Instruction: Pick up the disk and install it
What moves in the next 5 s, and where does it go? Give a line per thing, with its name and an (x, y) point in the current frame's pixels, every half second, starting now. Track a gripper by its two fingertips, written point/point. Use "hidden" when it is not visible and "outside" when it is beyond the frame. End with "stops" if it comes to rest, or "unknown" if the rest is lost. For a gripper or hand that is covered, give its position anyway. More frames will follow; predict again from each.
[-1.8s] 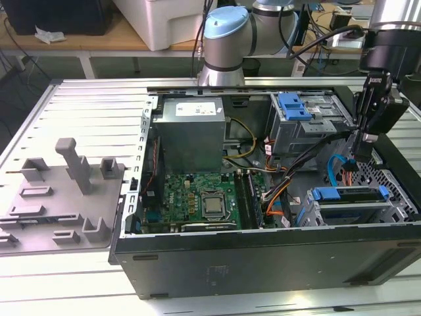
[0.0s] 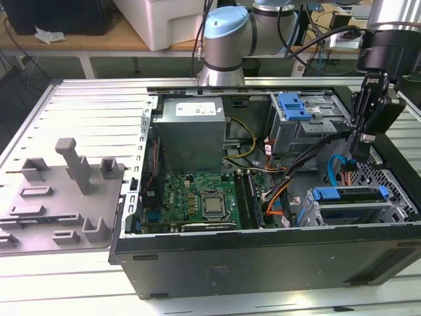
gripper: (359, 153)/(360, 154) (359, 155)/(360, 156) (360, 158)/(361, 159) (360, 160)/(362, 161) (360, 161)/(362, 162) (360, 162)/(361, 163) (359, 160)/(360, 162) (359, 160)/(360, 161) (360, 161)/(361, 163) (360, 163)/(362, 165) (361, 165)/(362, 168)

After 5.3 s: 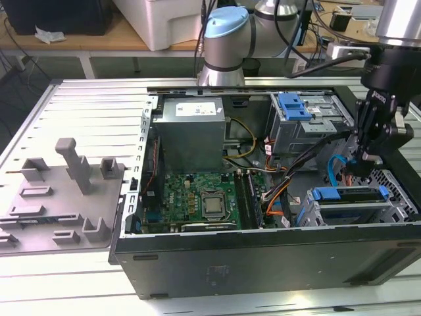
gripper: (361, 167)/(362, 169) (362, 168)/(363, 171) (363, 167)/(364, 170) (363, 168)/(364, 171) (363, 171)/(364, 173) (363, 172)/(365, 175) (364, 174)/(366, 176) stops

